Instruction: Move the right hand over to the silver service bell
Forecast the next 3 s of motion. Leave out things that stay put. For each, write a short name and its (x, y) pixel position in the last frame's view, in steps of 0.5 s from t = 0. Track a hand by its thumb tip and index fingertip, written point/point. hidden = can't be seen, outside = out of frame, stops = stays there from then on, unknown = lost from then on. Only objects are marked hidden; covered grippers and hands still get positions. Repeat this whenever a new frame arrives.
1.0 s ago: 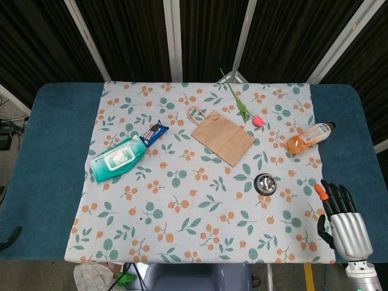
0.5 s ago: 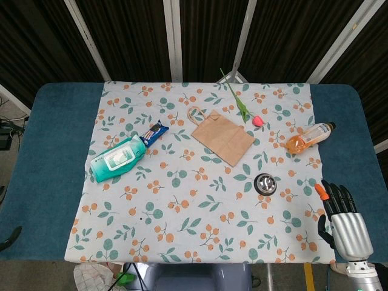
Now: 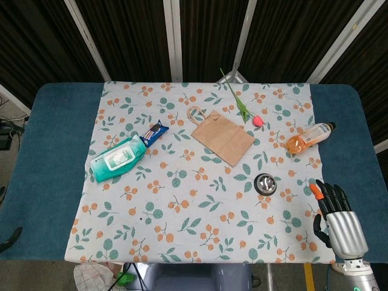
right robot hand: (318, 215)/(311, 185) (292, 197)/(281, 170) (273, 186)/(264, 161) (265, 181)/(257, 158) (255, 181)/(247, 160) (255, 173)/(247, 149) (304, 183)/(298, 152)

